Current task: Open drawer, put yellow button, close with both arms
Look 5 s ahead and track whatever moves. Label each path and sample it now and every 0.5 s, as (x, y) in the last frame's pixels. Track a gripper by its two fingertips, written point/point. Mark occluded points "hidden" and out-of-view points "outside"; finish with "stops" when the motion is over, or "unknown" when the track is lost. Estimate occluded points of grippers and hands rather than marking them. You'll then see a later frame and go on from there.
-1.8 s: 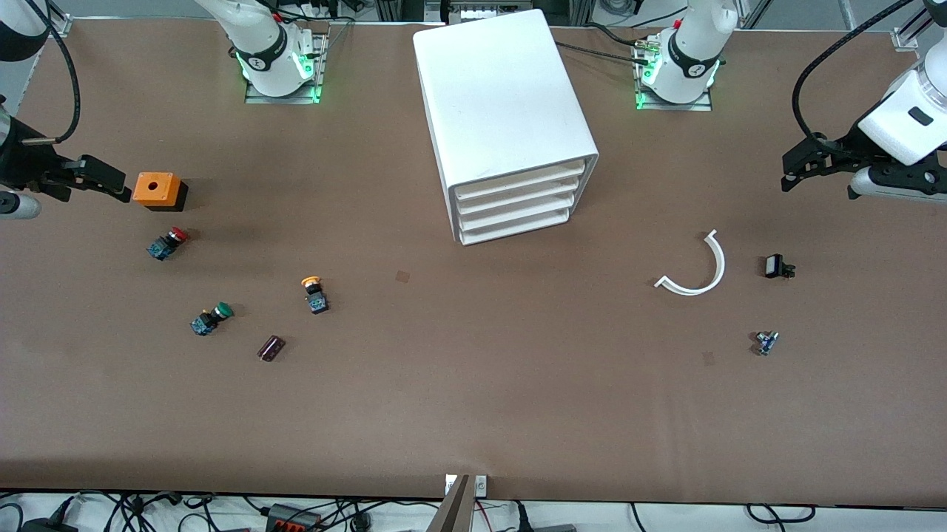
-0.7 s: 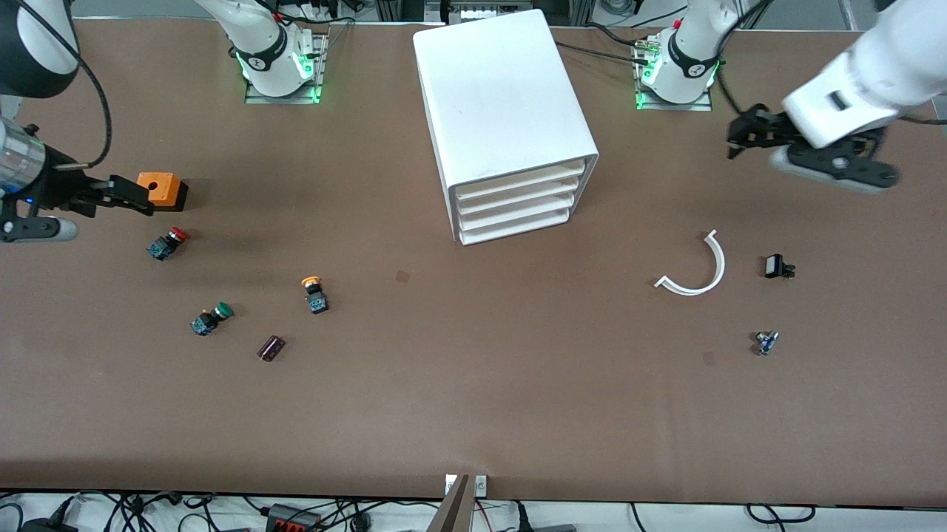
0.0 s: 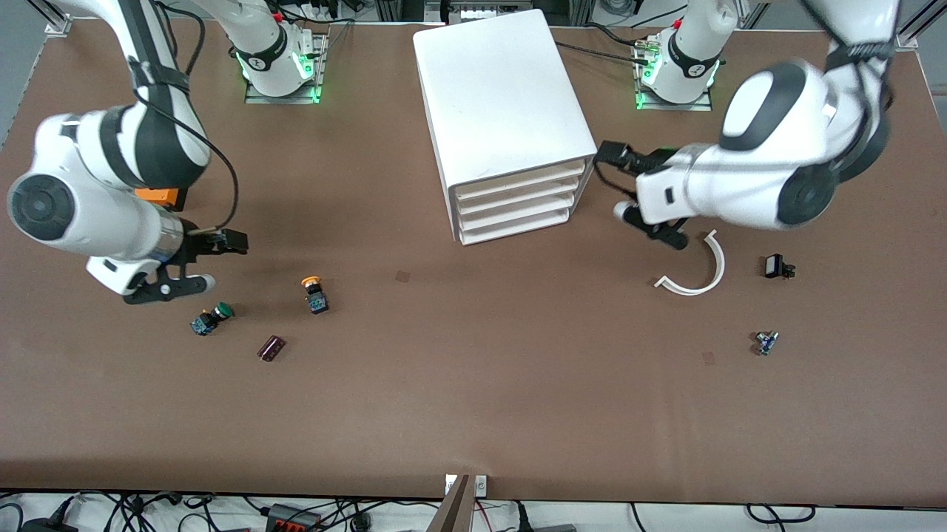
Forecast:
white drawer: (518, 174) (518, 174) (518, 174) (518, 174) (518, 174) (520, 181) (524, 195) (526, 205) stops
robot's left gripper: (596, 156)/(633, 178) (557, 177)/(571, 203) (551, 181)/(558, 199) (544, 172)/(549, 185) (542, 171)/(543, 176) (543, 180)/(544, 184) (551, 213)/(552, 218) (554, 230)/(555, 234) (565, 241)/(573, 260) (604, 241)/(631, 257) (683, 270)/(733, 280)
robot's right gripper: (196, 258)/(242, 251) (247, 282)/(289, 272) (278, 292)/(316, 279) (287, 297)/(324, 284) (298, 298)/(329, 287) (305, 297)/(325, 289) (301, 311)/(318, 305) (299, 306)/(318, 298) (315, 303)/(334, 294) (380, 276)/(401, 268) (441, 235)/(463, 230)

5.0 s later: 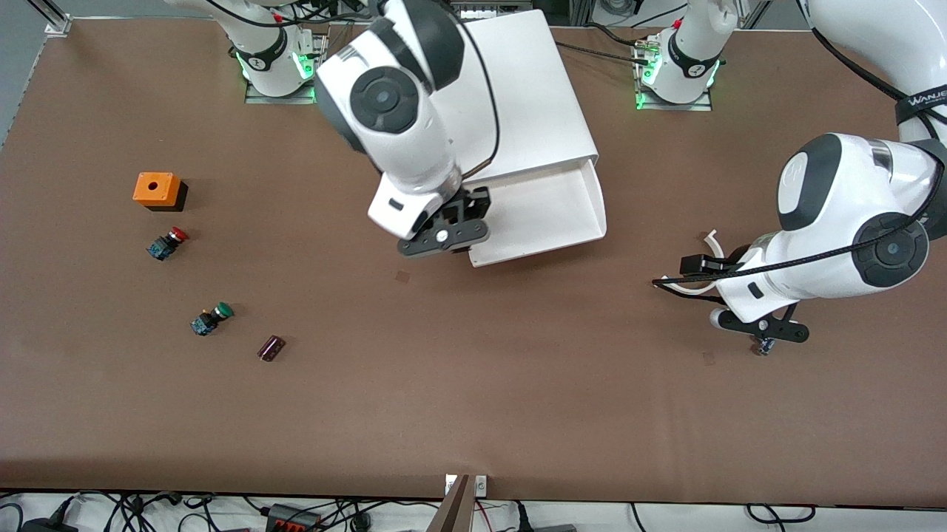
white drawer: (530, 211) (530, 211) (530, 211) (530, 211) (530, 211) (530, 211) (530, 211) (530, 211) (529, 209) (526, 200) (522, 189)
robot's left gripper: (685, 271)/(735, 280) (698, 279)/(749, 286) (697, 283)/(747, 286) (695, 281)/(745, 284) (694, 281)/(744, 283) (688, 280)/(737, 280) (653, 276)/(699, 271) (563, 265)/(609, 262) (535, 266)/(578, 261) (525, 242)/(567, 238) (514, 218)/(556, 214)
robot's right gripper: (445, 233)/(467, 227) (490, 212)/(511, 206) (501, 221)/(521, 216) (511, 213)/(530, 208) (512, 217)/(537, 210) (481, 239)/(530, 230) (344, 280)/(398, 280) (150, 309)/(205, 309) (77, 278)/(134, 282) (25, 250)/(86, 253) (22, 223)/(84, 224)

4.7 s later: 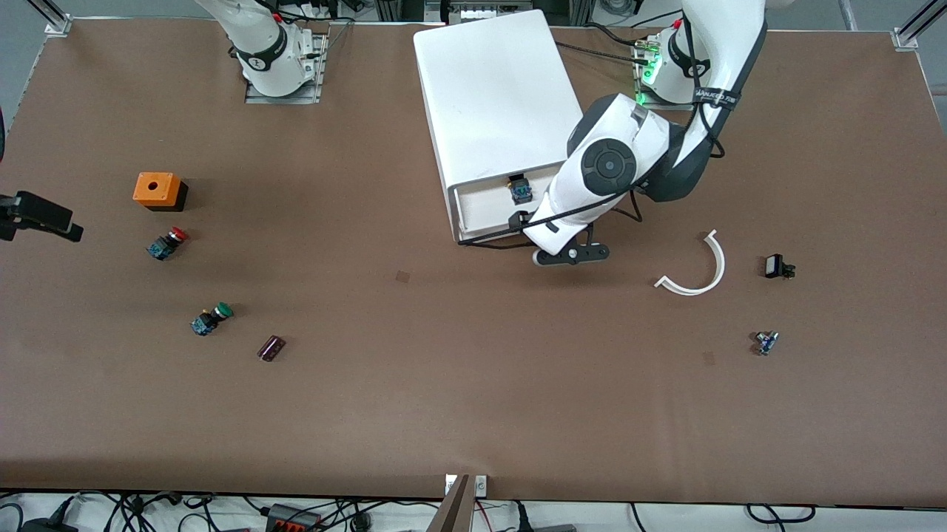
white drawer: (524, 194) (521, 185) (518, 177) stops
robot's left gripper: (520, 230)/(562, 226) (513, 210)/(554, 205) (516, 202)/(558, 197) (515, 199)/(557, 195) (515, 198)/(557, 194) (523, 205)/(565, 199) (573, 234)/(616, 229) (660, 233)/(711, 235) (740, 192)/(798, 205) (767, 196)/(827, 205) (763, 194)/(823, 203)
robot's right gripper: (15, 234)/(78, 236) (29, 213)/(90, 213) (57, 185)/(116, 185) (60, 176)/(118, 177) (68, 169)/(125, 170) (71, 168)/(128, 168) (68, 165)/(126, 165) stops

